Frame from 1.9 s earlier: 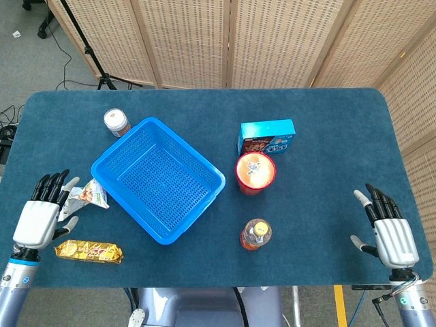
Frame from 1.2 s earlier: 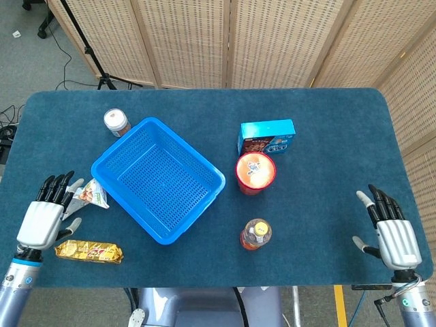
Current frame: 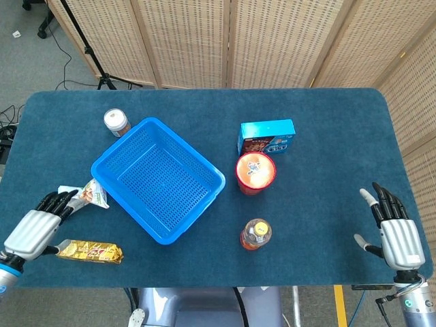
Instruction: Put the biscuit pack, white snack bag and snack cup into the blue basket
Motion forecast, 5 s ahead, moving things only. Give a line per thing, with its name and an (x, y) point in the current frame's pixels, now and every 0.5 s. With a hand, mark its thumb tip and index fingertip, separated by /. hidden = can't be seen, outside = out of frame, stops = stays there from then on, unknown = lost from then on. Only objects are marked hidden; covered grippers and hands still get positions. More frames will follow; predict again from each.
gold biscuit pack: (89, 251) (89, 251) (89, 251) (90, 251) (92, 238) (90, 223) (100, 198) (122, 177) (143, 172) (146, 168) (146, 168)
left robot hand: (69, 241)/(84, 200) (65, 262)/(84, 221) (75, 264)/(93, 225) (86, 260)/(97, 236) (87, 248)/(95, 224) (83, 234)/(92, 208) (88, 212)/(100, 184) (111, 191)/(119, 163) (124, 190)/(130, 157) (99, 200)/(110, 159) (61, 205)/(68, 165)
right robot hand: (355, 235)/(361, 190) (354, 235)/(361, 189) (356, 235)/(362, 189) (356, 234)/(364, 189) (357, 234)/(365, 189) (357, 234)/(365, 188) (357, 233)/(367, 188) (359, 233)/(369, 187) (360, 232)/(372, 187) (360, 232)/(372, 187) (358, 233)/(368, 188)

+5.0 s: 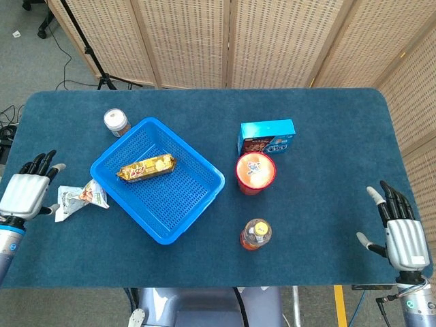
white snack bag: (81, 198) (81, 198) (81, 198) (82, 197) (79, 191) (59, 179) (65, 170) (107, 176) (134, 186) (139, 187) (139, 187)
left robot hand: (58, 206)/(65, 166) (57, 211)/(63, 173) (63, 215)/(66, 180) (72, 212)/(74, 183) (70, 202)/(70, 182) (47, 192)/(44, 171) (50, 185)/(48, 161) (92, 187)/(95, 162) (113, 190)/(119, 158) (103, 199)/(102, 160) (79, 217)/(76, 176)
right robot hand: (358, 233)/(368, 188) (355, 234)/(364, 189) (353, 235)/(362, 189) (353, 235)/(362, 190) (353, 236)/(361, 190) (352, 236)/(361, 190) (353, 235)/(362, 190) (356, 235)/(367, 188) (357, 234)/(368, 188) (356, 235)/(366, 189) (350, 237)/(354, 192)

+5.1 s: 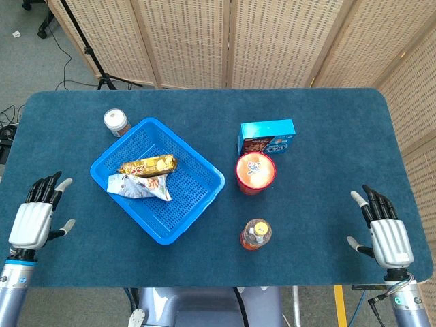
left robot hand: (74, 221)/(71, 180) (71, 218)/(67, 178) (71, 216)/(67, 176) (75, 217)/(72, 178) (77, 218)/(75, 180) (79, 220)/(78, 181) stops
right robot hand: (348, 238)/(352, 193) (329, 222)/(327, 177) (302, 199)/(292, 156) (280, 192)/(266, 150) (265, 191)/(248, 151) (261, 190)/(242, 151) (260, 190)/(241, 151) (260, 190)/(241, 151) (262, 191)/(245, 152) (267, 194)/(248, 155) (272, 189)/(252, 149)

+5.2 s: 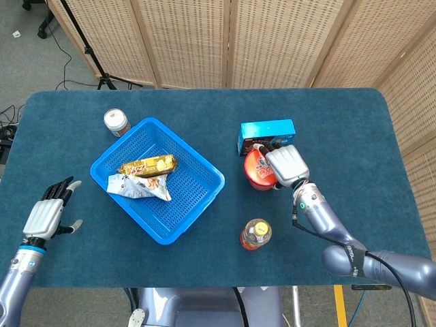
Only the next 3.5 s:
red snack cup: (263, 169) (251, 163) (230, 158) (209, 166) (194, 175) (186, 179) stops
right robot hand: (274, 187)/(254, 146) (263, 182)/(241, 139) (244, 178)/(219, 134) (222, 185)/(200, 142) (211, 196)/(192, 159) (223, 197)/(205, 158) (278, 199)/(264, 150) (331, 218)/(326, 169)

